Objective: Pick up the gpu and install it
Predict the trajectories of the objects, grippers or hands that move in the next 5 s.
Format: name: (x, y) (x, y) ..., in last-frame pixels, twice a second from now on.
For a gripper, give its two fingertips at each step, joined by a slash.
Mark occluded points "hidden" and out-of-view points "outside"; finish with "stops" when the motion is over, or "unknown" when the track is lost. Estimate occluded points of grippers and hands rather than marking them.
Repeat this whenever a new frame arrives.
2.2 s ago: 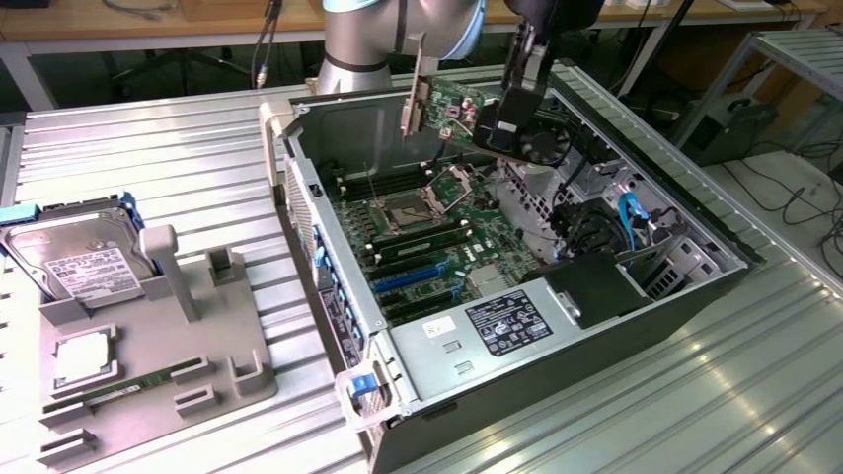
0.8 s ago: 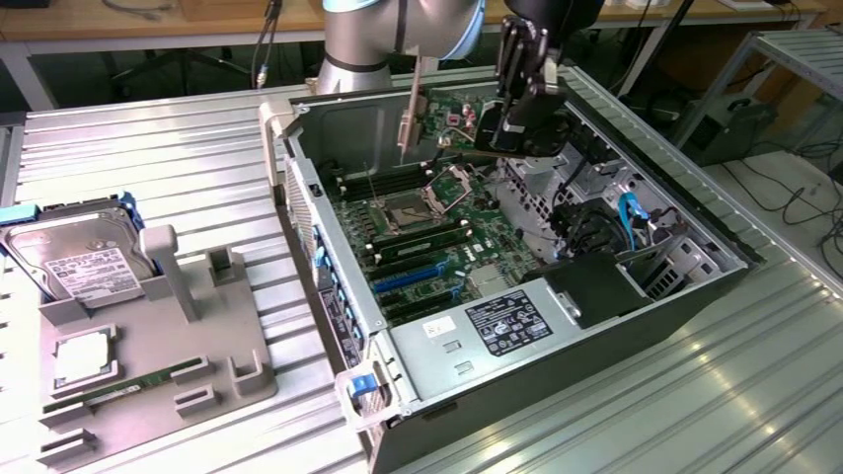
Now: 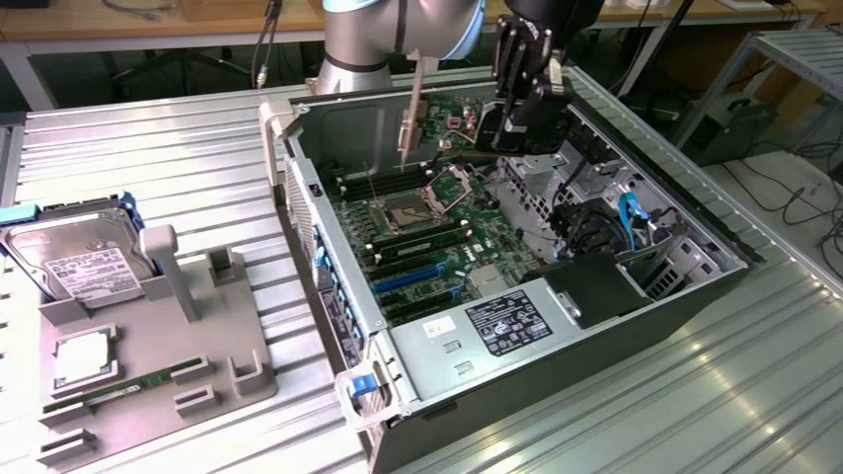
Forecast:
green graphics card: (485, 124) (485, 125) (485, 126) (484, 127) (483, 128) (483, 129) (482, 131) (479, 133) (477, 136) stops
gripper: (499, 134)/(504, 146) (498, 134)/(504, 146) (498, 134)/(504, 146) (498, 134)/(505, 146) (497, 135)/(505, 146) (495, 136)/(503, 148) (491, 136)/(500, 147) (490, 138)/(499, 149) (487, 142)/(496, 153) stops

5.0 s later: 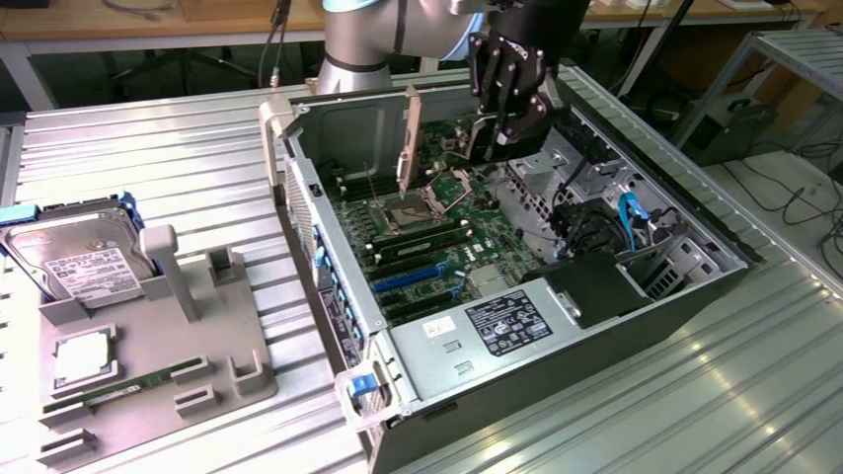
green graphics card: (473, 141) (472, 142) (472, 143) (471, 144) (470, 146) (469, 148) (469, 149) (469, 150) (467, 154) (465, 159) (463, 166)
gripper: (486, 146)/(494, 157) (485, 147)/(494, 158) (485, 149)/(493, 160) (484, 150)/(493, 161) (484, 151)/(492, 162) (483, 153)/(491, 164) (482, 154)/(491, 165) (482, 155)/(490, 166) (481, 157)/(490, 168) (478, 165)/(487, 177) (476, 172)/(484, 183)

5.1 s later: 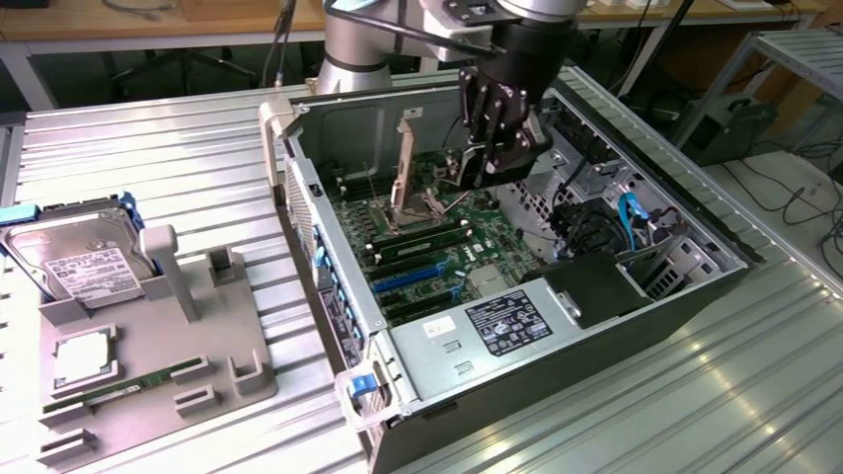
green graphics card: (462, 167) (459, 172) (453, 180) (445, 191) (442, 197) (440, 203) (435, 209) (431, 215) (429, 221) (427, 224) (425, 229)
gripper: (476, 173)/(484, 184) (473, 178)/(481, 189) (470, 183)/(478, 194) (457, 192)/(465, 203) (454, 204)/(461, 215) (451, 211)/(458, 222) (445, 217)/(452, 228) (441, 223)/(448, 234) (439, 228)/(446, 239) (438, 232)/(445, 243) (434, 237)/(441, 247)

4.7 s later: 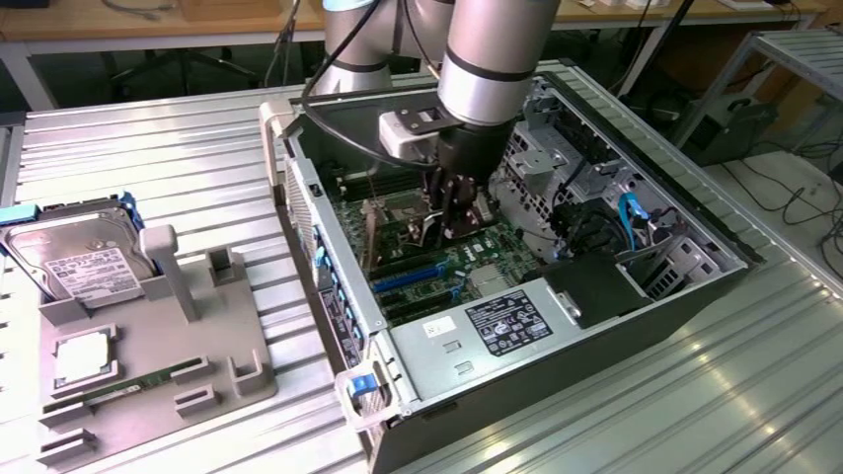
green graphics card: (427, 225) (424, 231) (422, 237) (419, 242) (417, 245) (416, 247) (414, 248) (412, 250) stops
gripper: (437, 233)/(444, 244) (433, 238)/(440, 249) (430, 243)/(437, 254) (428, 247)/(435, 258) (426, 251)/(433, 262) (425, 254)/(431, 265) (423, 256)/(429, 267) (419, 257)/(426, 269) (416, 259)/(422, 270) stops

